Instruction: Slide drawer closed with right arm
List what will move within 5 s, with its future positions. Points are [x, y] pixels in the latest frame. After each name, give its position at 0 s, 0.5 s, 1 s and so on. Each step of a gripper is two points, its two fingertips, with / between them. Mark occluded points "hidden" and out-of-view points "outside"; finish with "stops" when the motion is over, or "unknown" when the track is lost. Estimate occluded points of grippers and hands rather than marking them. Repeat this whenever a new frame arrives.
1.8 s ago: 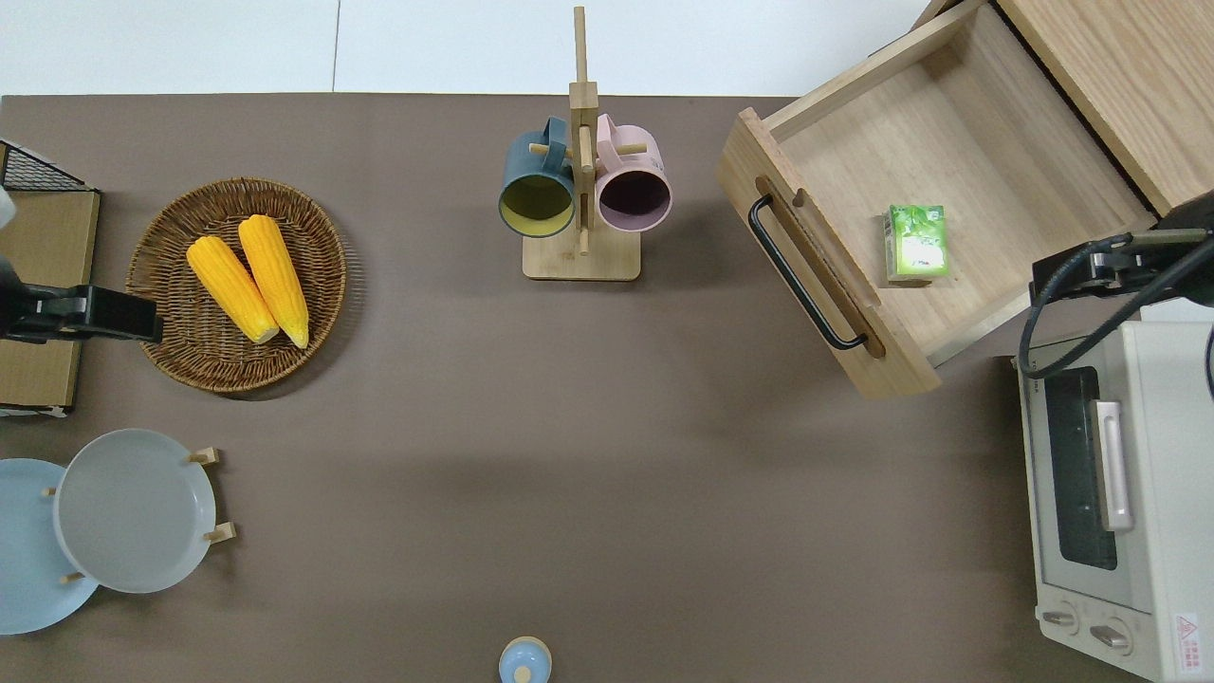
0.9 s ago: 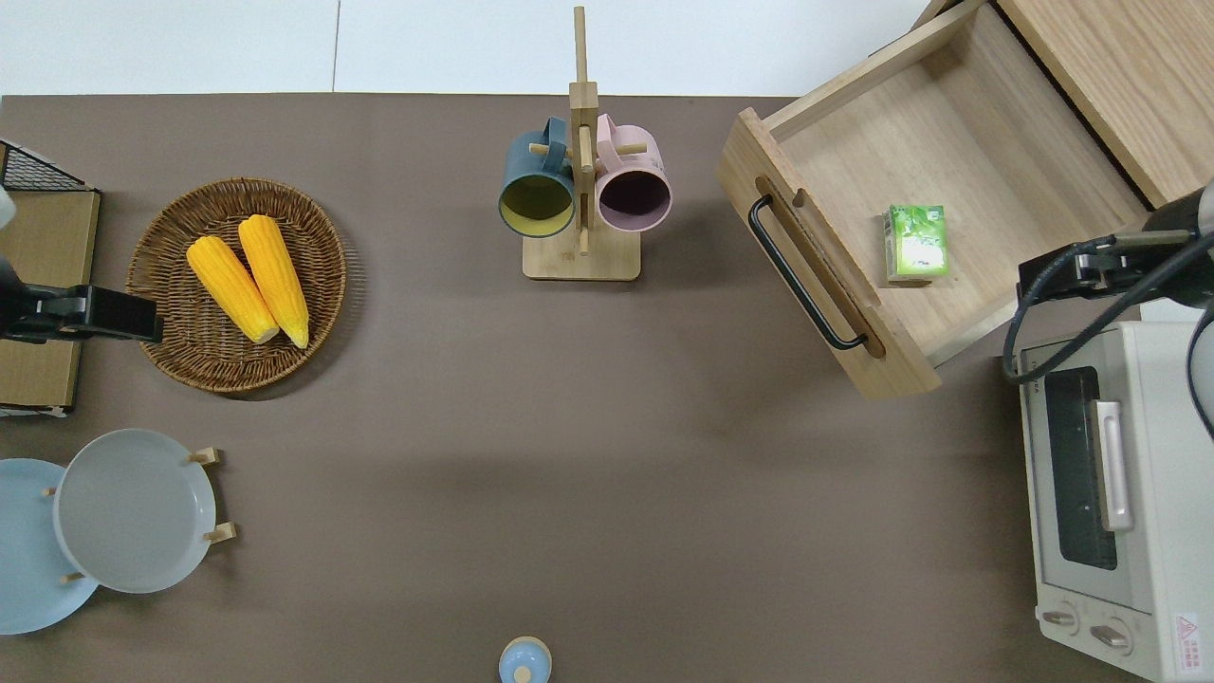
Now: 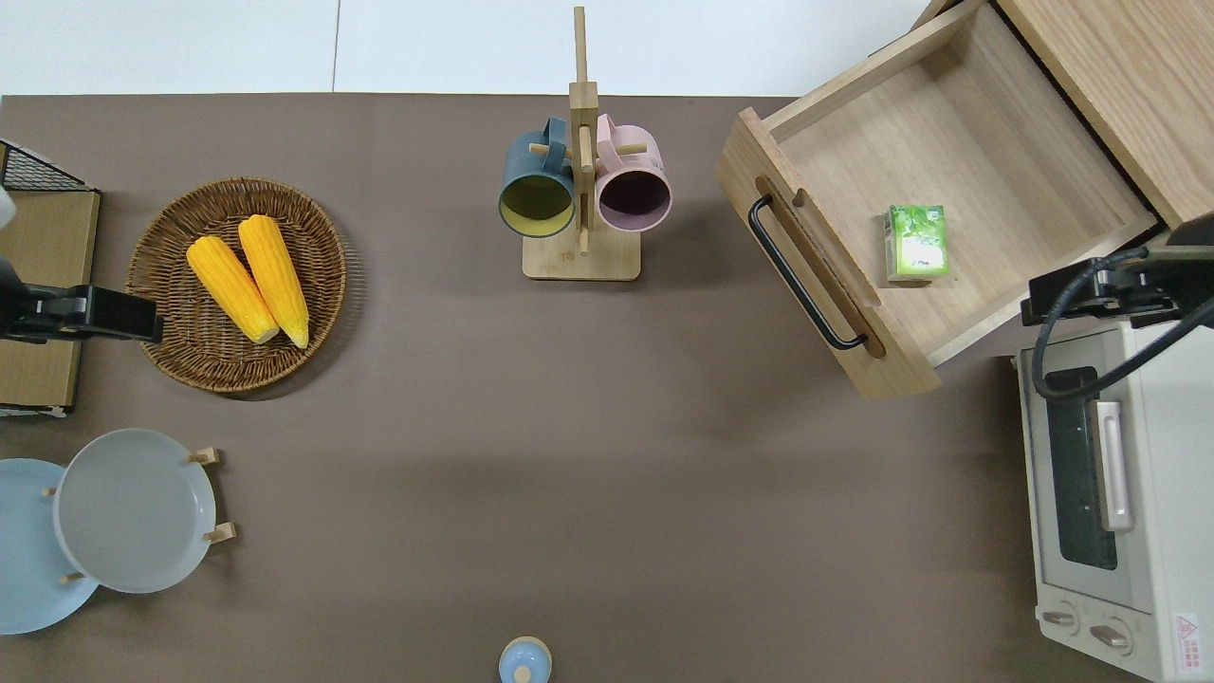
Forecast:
right gripper: [1026, 294]/[1026, 317] [1052, 300]/[1052, 320] [1074, 296]/[1077, 316] [1078, 292]/[1082, 311] [1024, 288]/[1031, 307] [936, 291]/[943, 308] [848, 297]/[856, 312] [811, 293]/[818, 308] [773, 289]/[780, 303] [771, 281]/[779, 294] [795, 269]/[803, 282]

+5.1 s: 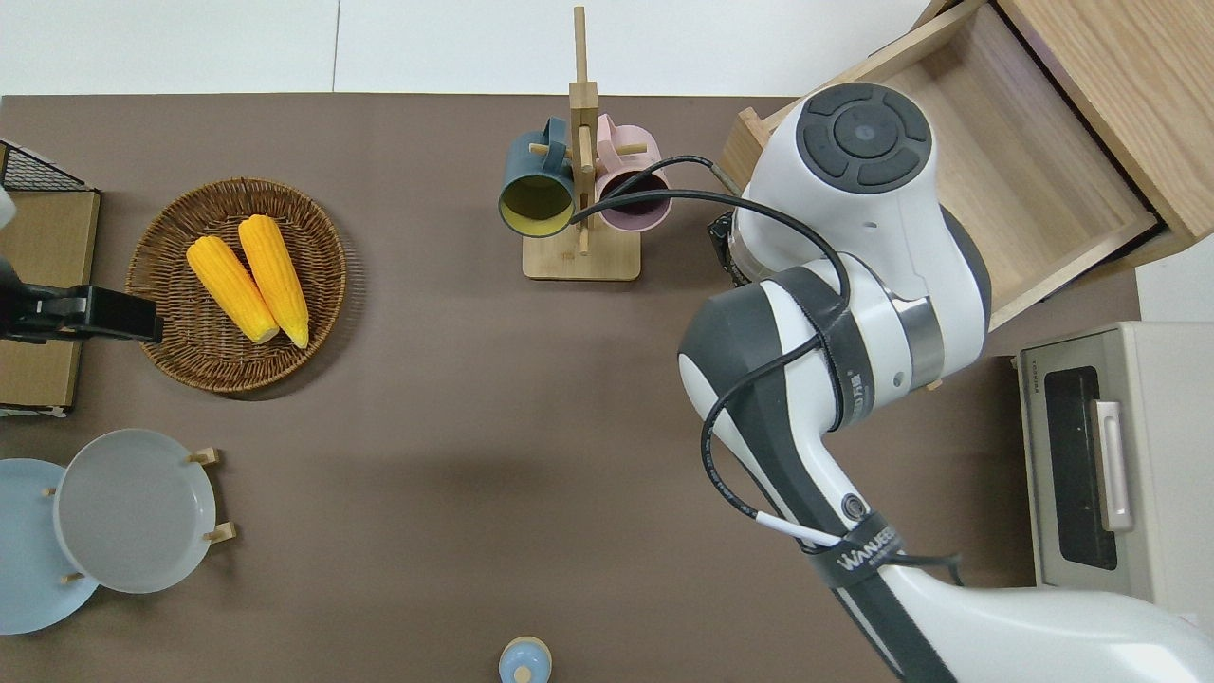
wooden drawer with black handle: [933, 199] [946, 192] [973, 175] [1005, 155] [1036, 137] [1079, 110] [1114, 89] [1142, 70] [1150, 65] stops
right gripper: [799, 268]/[806, 281] [811, 260]/[819, 274] [838, 243]/[846, 257] [870, 224]/[878, 237] [902, 205]/[909, 218] [946, 180]/[954, 193] [981, 159]/[988, 172] [1011, 142]/[1018, 155] [1019, 137]/[1027, 151] stops

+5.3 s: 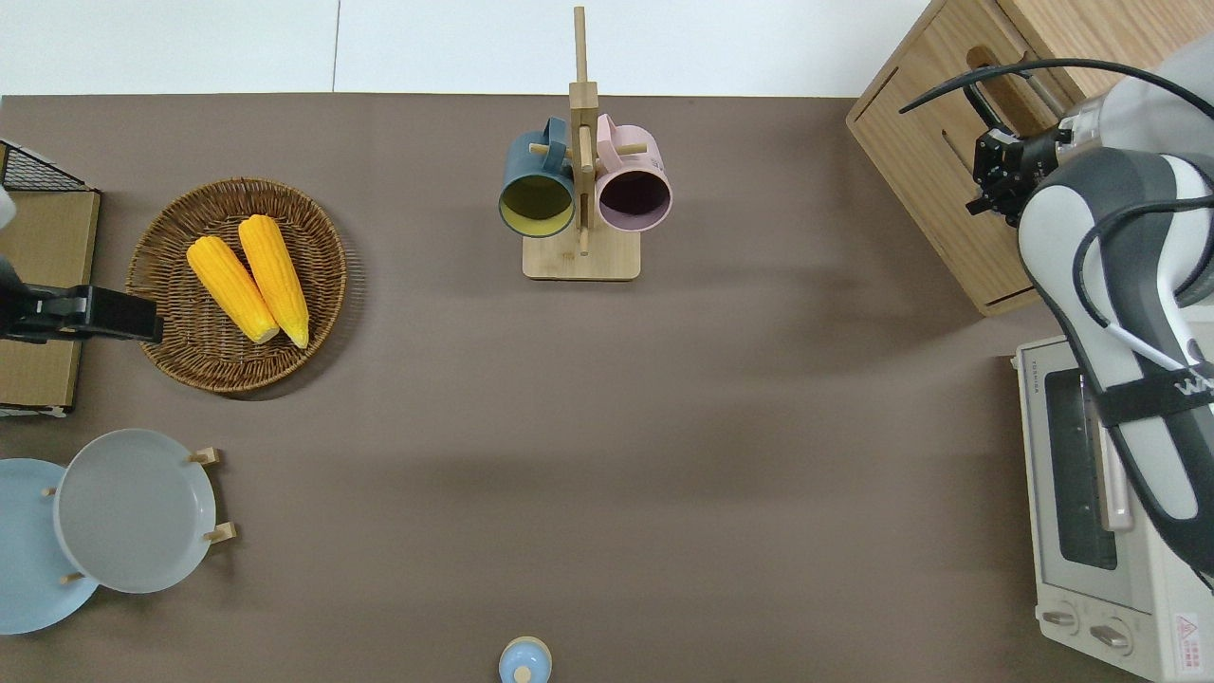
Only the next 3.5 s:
right gripper: [1020, 137]/[1028, 150] [976, 154]/[983, 167] [959, 187]/[967, 202] [987, 225]/[993, 243] [1004, 239]/[1008, 259] [1022, 253]/[1023, 275] [1029, 261]/[1029, 285] [1035, 264]/[1035, 288]

